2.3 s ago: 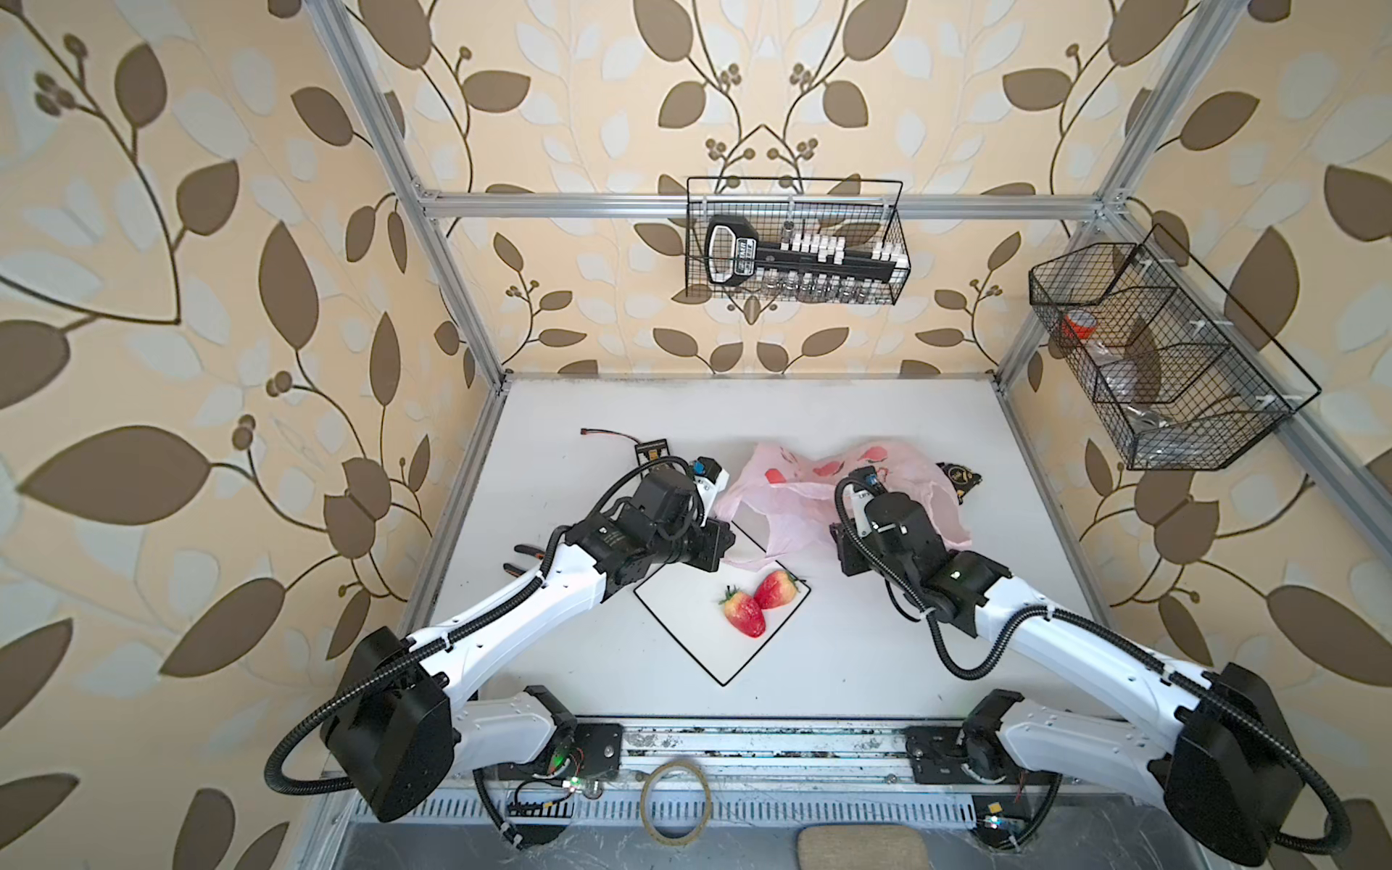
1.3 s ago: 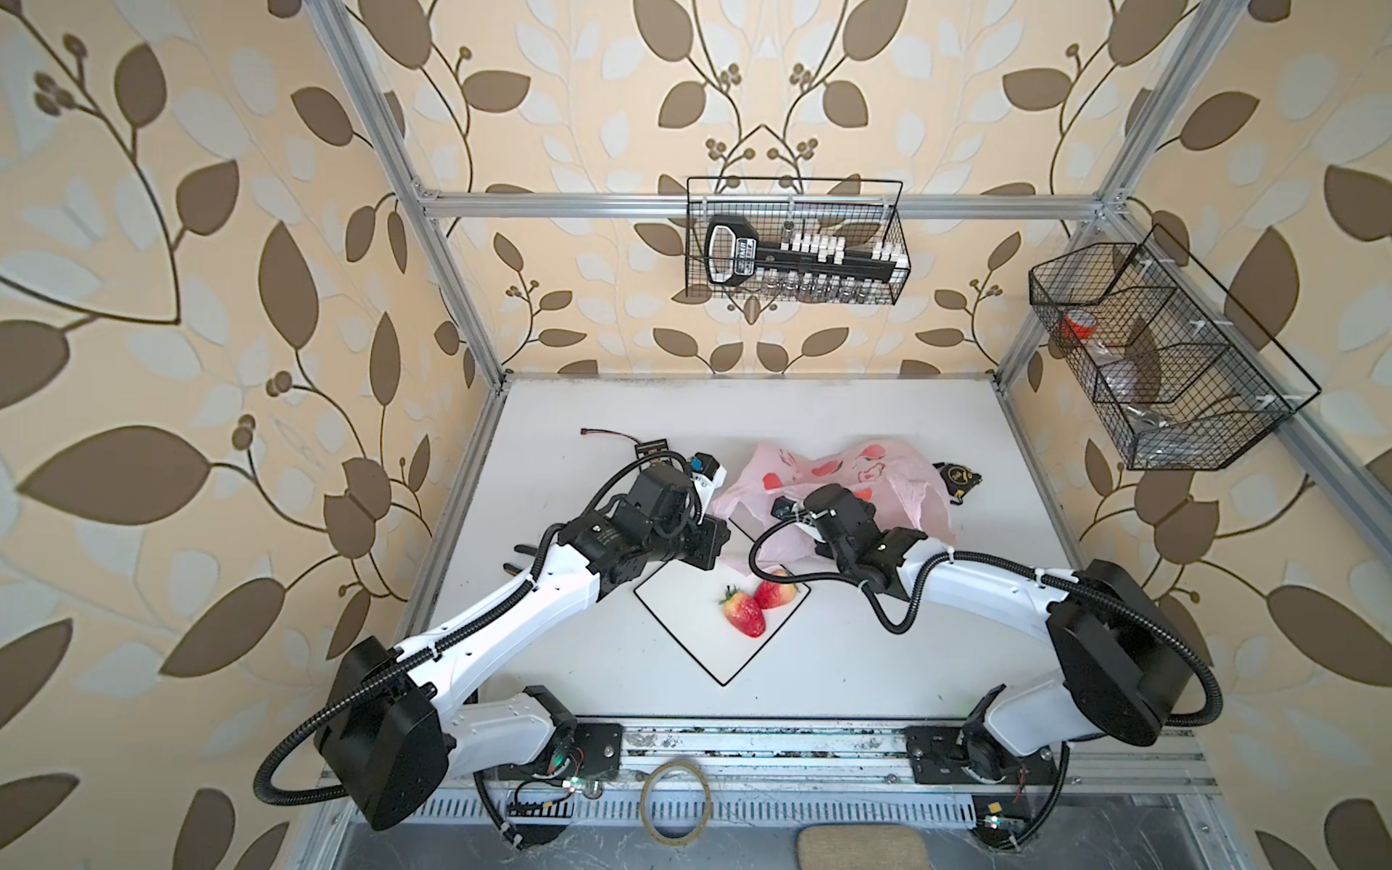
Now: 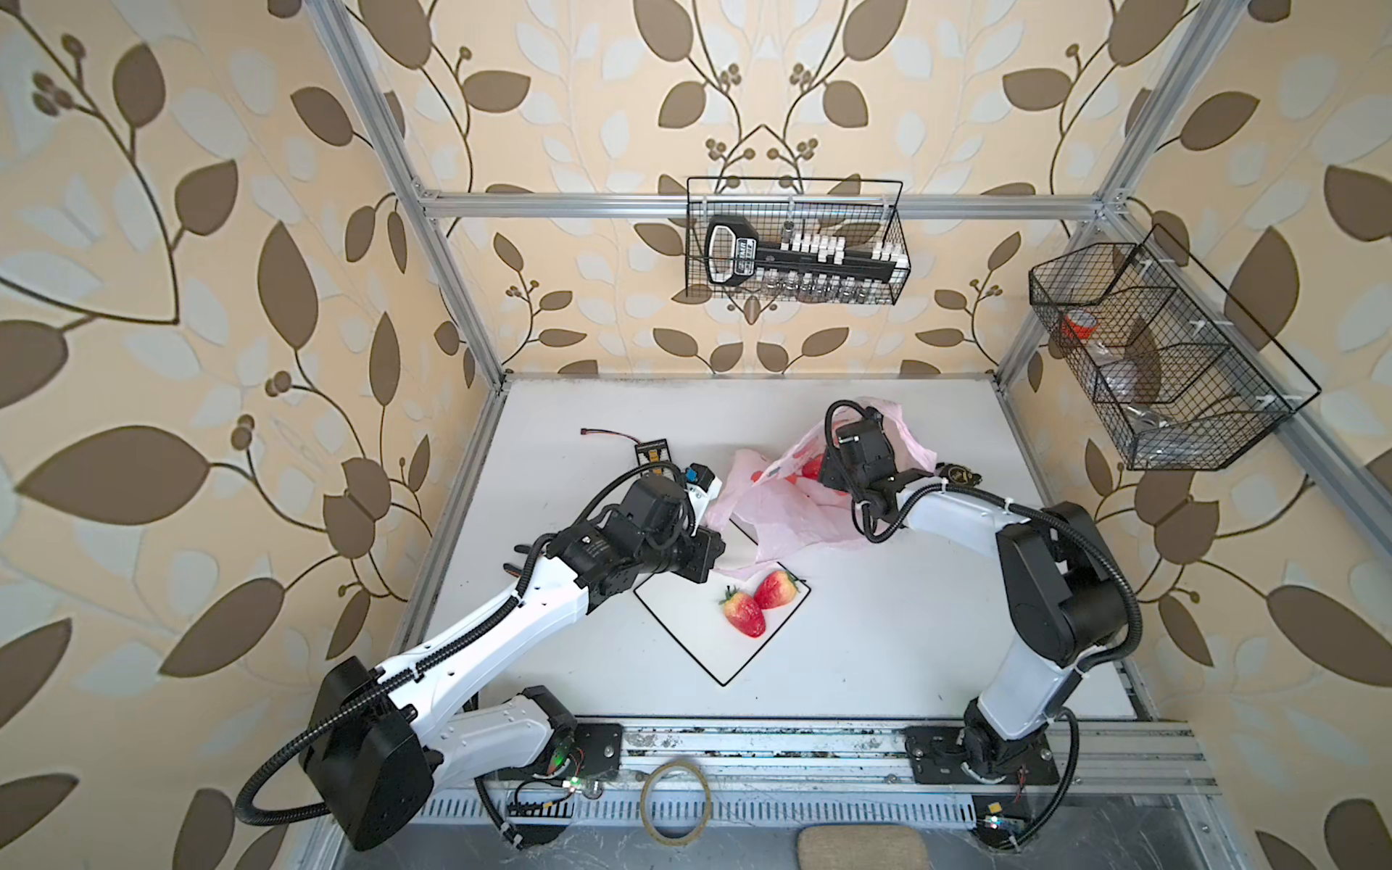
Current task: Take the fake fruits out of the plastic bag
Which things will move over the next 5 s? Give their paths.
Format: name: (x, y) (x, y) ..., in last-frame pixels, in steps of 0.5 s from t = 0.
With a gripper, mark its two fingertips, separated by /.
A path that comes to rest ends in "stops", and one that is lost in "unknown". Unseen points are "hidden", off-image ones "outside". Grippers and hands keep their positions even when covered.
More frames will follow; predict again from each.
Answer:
fake strawberry with green stem: (816, 468) (811, 469) (809, 467) (808, 467) (814, 469) (820, 466) (798, 502) (758, 569) (720, 626) hidden (713, 624)
robot's left gripper: (721, 547)/(723, 548) (722, 549)/(724, 549) (721, 549)/(723, 549) (721, 548)/(723, 549) (717, 543)/(719, 544) (716, 540)/(718, 541) (722, 539)/(724, 540) (718, 523)/(720, 523) stops
robot's right gripper: (826, 460)/(861, 468) (811, 444)/(844, 458) (806, 440)/(835, 453) (807, 445)/(830, 454) (816, 441)/(838, 449) (813, 443)/(834, 449) (788, 443)/(807, 443) (735, 565)/(748, 544) (703, 637)/(715, 609) (691, 631)/(703, 603) (683, 642)/(699, 601)

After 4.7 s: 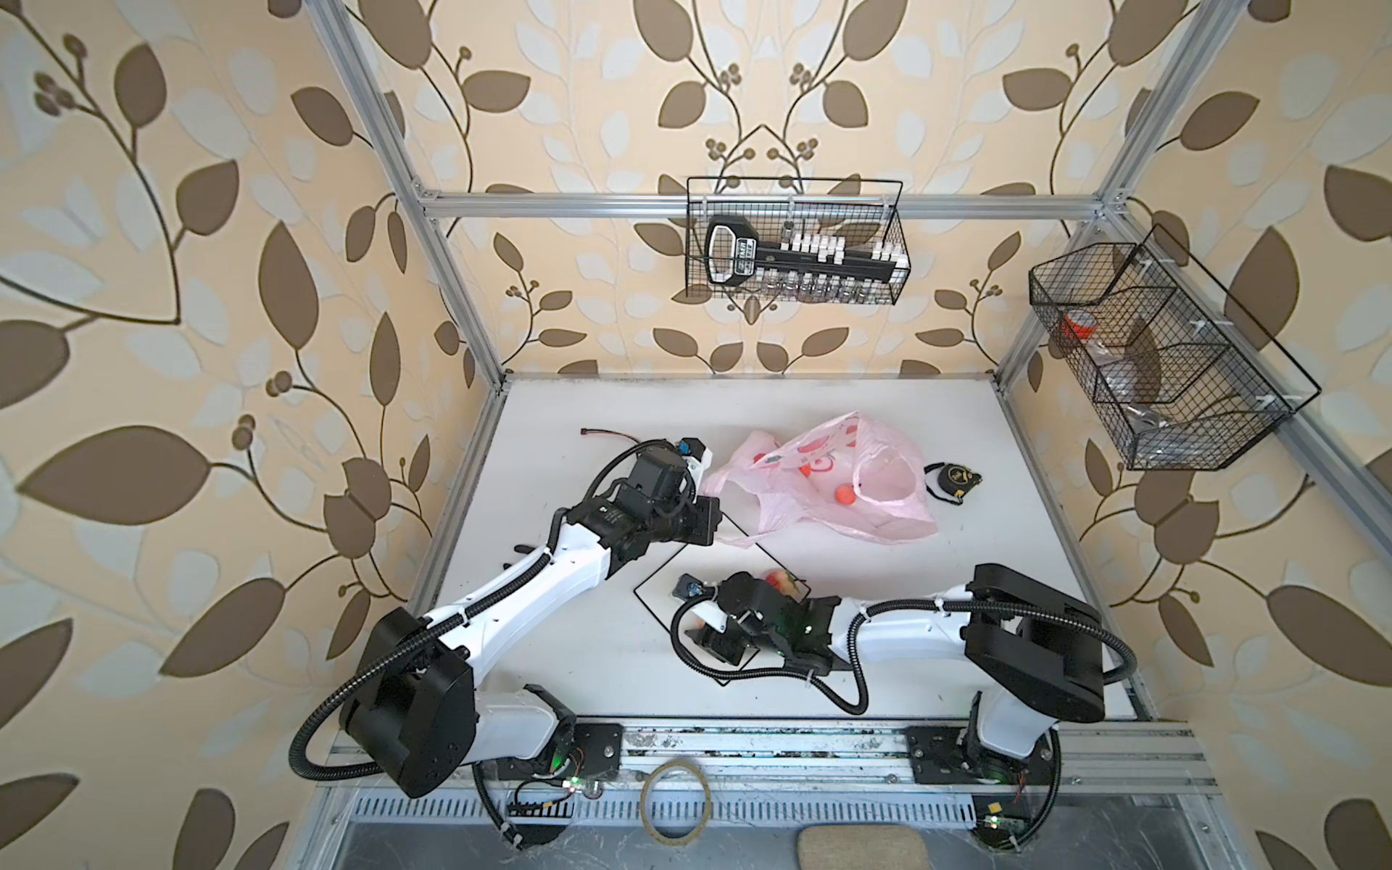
robot's left gripper: (719, 516)/(721, 516) (720, 517)/(722, 517) (721, 517)/(723, 517) (723, 517)/(725, 517) (727, 520)/(729, 521) (729, 536)/(731, 536) (722, 548)/(724, 549) stops
robot's right gripper: (688, 633)/(703, 600) (686, 641)/(702, 600) (742, 575)/(769, 544) (829, 484)/(850, 483) (817, 480)/(846, 481) (813, 470)/(840, 479) (818, 514)/(846, 520) (811, 466)/(837, 476) (801, 474)/(819, 483) (799, 476)/(806, 480) (805, 478)/(806, 479)

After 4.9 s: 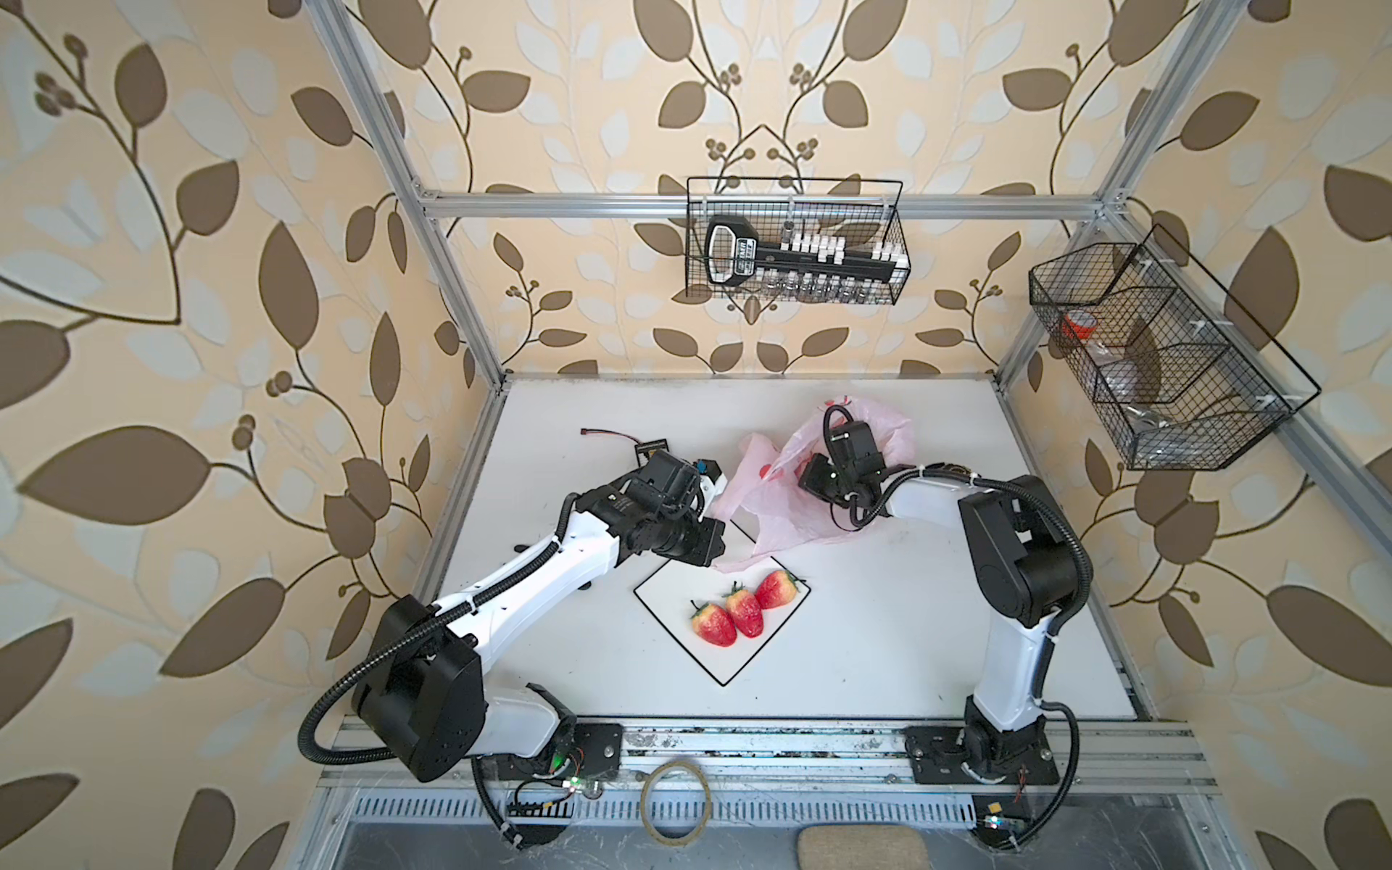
pink plastic bag: (811, 478) (820, 481) (835, 469) (847, 460) (841, 465) (827, 474) (822, 471) (819, 468) (820, 470) (831, 474) (847, 476)
red-orange fake strawberry: hidden (818, 470) (822, 461) (822, 465) (800, 518) (774, 563) (754, 559) (748, 554) (739, 562) stops
robot's left gripper: (721, 549)/(723, 549) (718, 544)/(720, 545) (723, 525)/(725, 525) (737, 506)/(739, 507) stops
robot's right gripper: (804, 478)/(805, 479) (830, 453)/(831, 454) (845, 441)/(847, 442) (839, 435)/(840, 435) (800, 487)/(801, 487) (773, 535)/(774, 535) (764, 528)/(765, 528) (758, 530)/(760, 530) (753, 529)/(773, 528) (775, 494)/(797, 489) (805, 478)/(827, 474)

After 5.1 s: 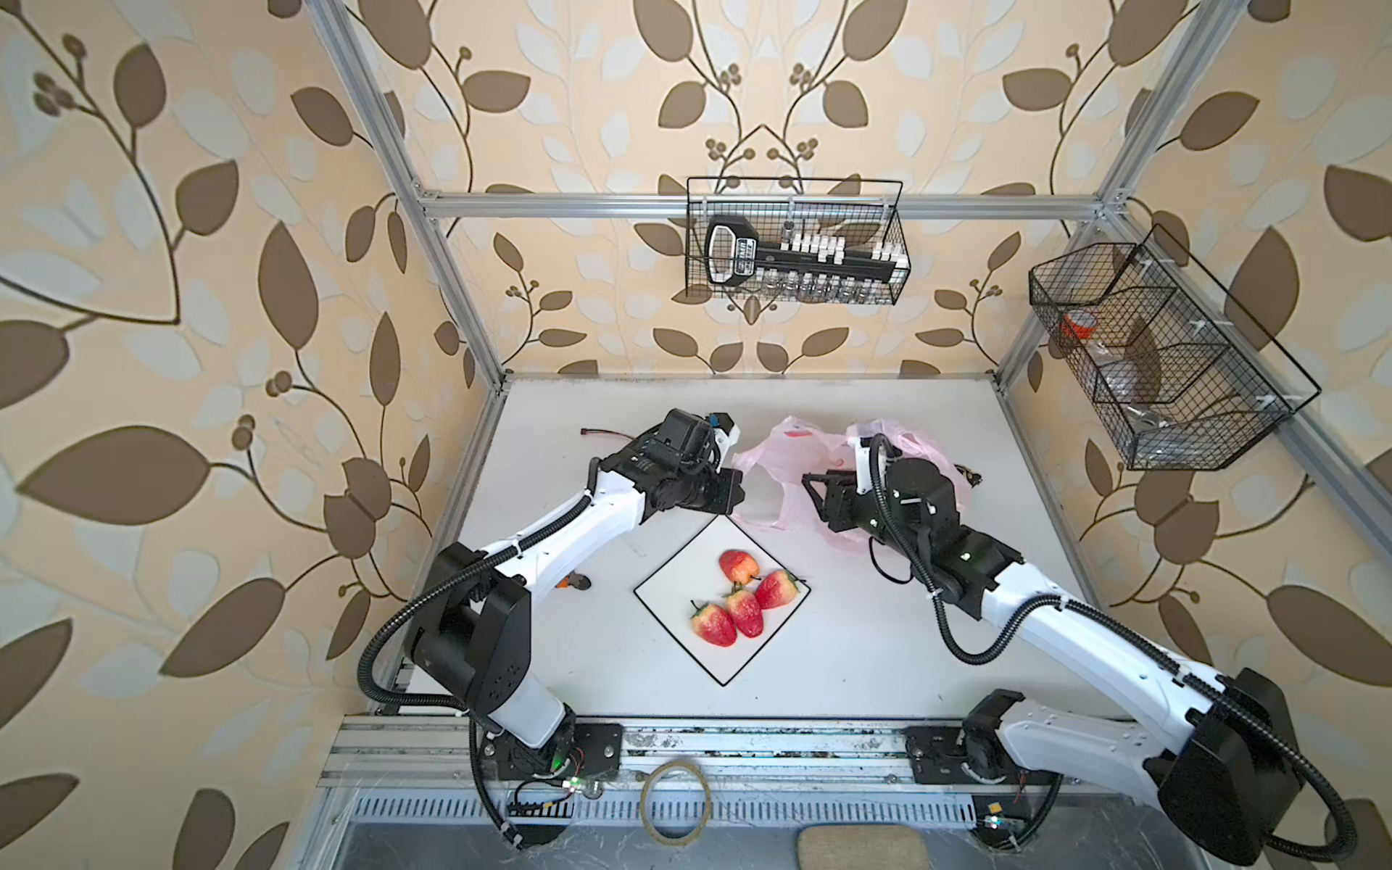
small orange-red fake fruit: hidden hidden hidden (837, 489) (839, 486) (833, 478) (827, 469) (823, 461) (821, 455) (831, 454) (846, 452)
robot's right gripper: (805, 479)/(827, 475) (846, 481)/(870, 486) (841, 509)/(875, 517) (833, 519)/(870, 523) (832, 512)/(874, 516) (843, 487)/(878, 494) (826, 483)/(856, 490) (832, 488)/(846, 491) (834, 455)/(848, 459) (830, 467)/(842, 471) (842, 441)/(853, 445)

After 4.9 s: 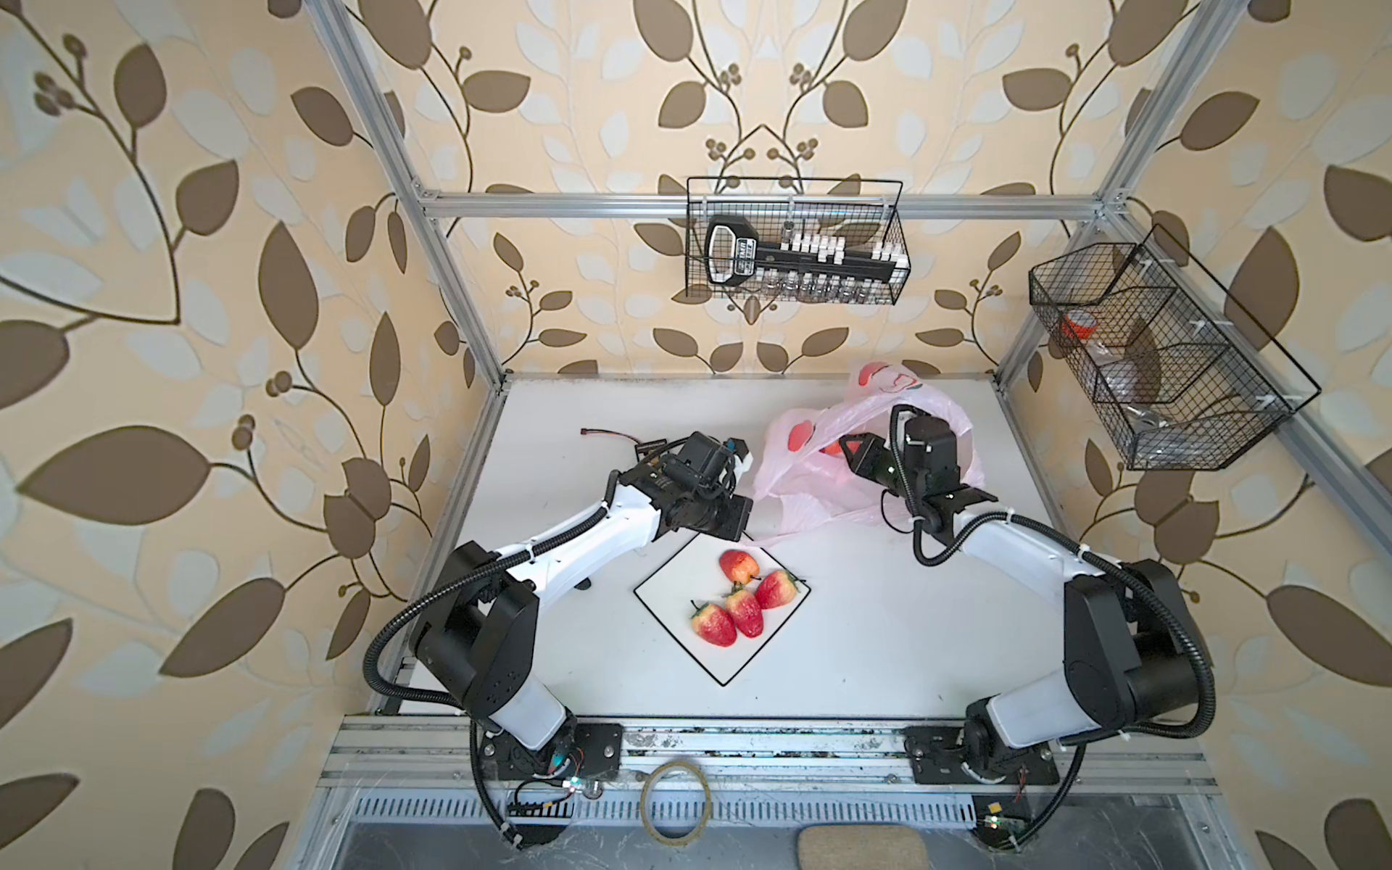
pink plastic bag: (861, 457) (859, 473) (857, 489) (850, 492) (844, 485) (837, 481) (833, 476) (827, 472) (822, 469) (824, 465) (844, 463)
small orange-red fake fruit: (848, 448) (837, 470) (827, 492) (824, 483) (822, 478) (816, 474) (811, 468) (805, 463) (800, 461) (800, 459) (837, 457)
robot's right gripper: (843, 440)/(854, 445) (828, 467)/(839, 470) (829, 502)/(843, 506) (834, 496)/(862, 500) (831, 485)/(855, 487) (822, 490)/(847, 492) (814, 481)/(839, 485) (810, 461)/(835, 470) (806, 467)/(823, 473) (811, 460)/(824, 465) (828, 451)/(841, 457)

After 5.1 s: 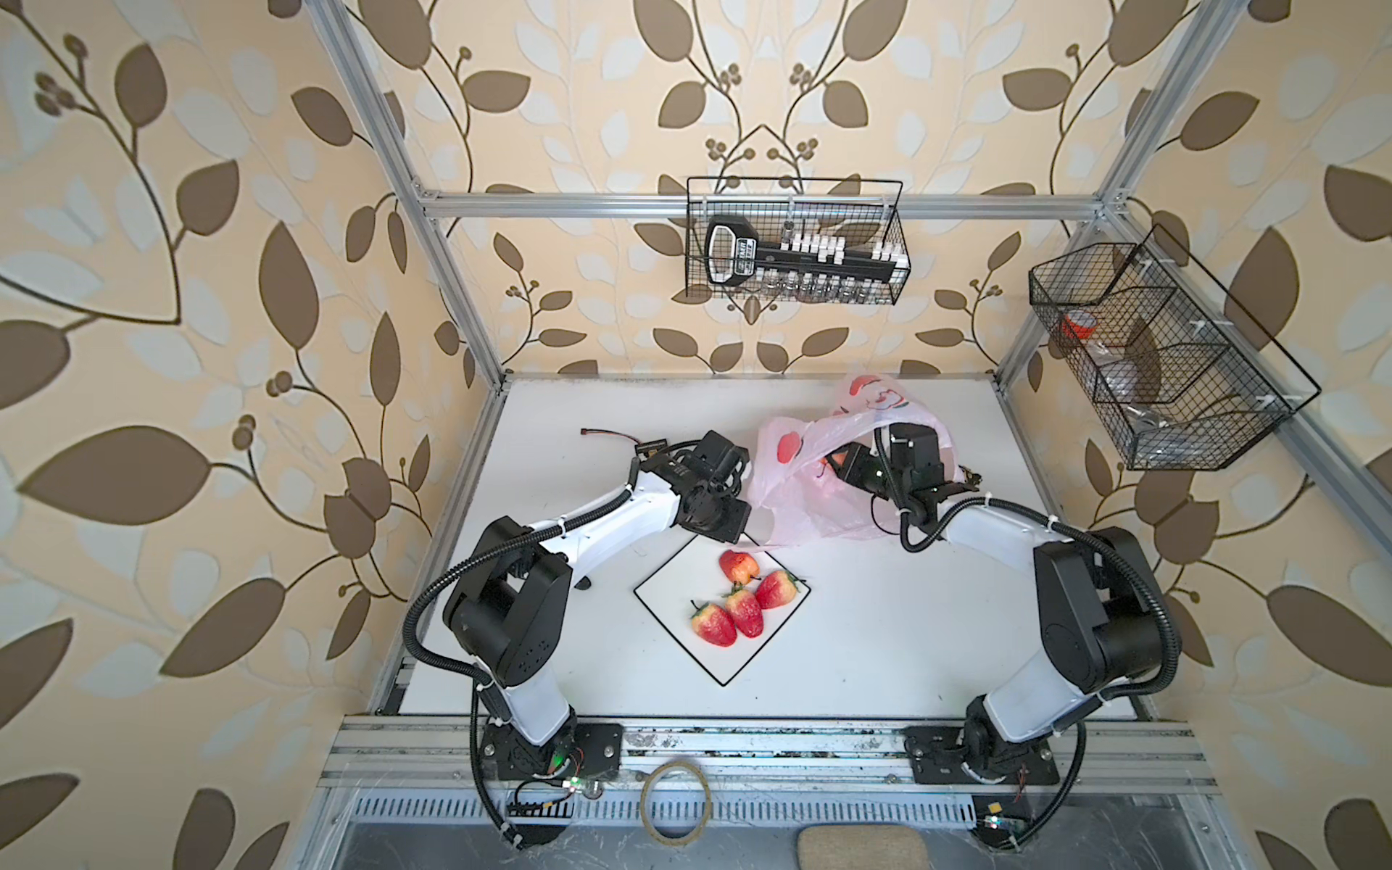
small orange-red fake fruit: (840, 459) (840, 470) (840, 478) hidden hidden hidden hidden hidden (829, 464) (830, 467) (794, 511)
robot's left gripper: (732, 528)/(734, 529) (728, 525)/(730, 526) (728, 527)/(730, 527) (729, 528)/(731, 529) (729, 530)/(730, 530) (728, 530)/(730, 531) (728, 531)/(730, 531) (728, 531)/(730, 532) (728, 531)/(730, 532) (734, 514)/(736, 514) (737, 486)/(739, 487)
robot's right gripper: (828, 454)/(841, 460) (834, 491)/(851, 497) (837, 484)/(861, 492) (826, 486)/(846, 491) (829, 480)/(849, 485) (828, 474)/(846, 479) (825, 473)/(844, 478) (826, 474)/(841, 478) (829, 449)/(843, 453) (821, 461)/(834, 463) (780, 507)/(790, 503)

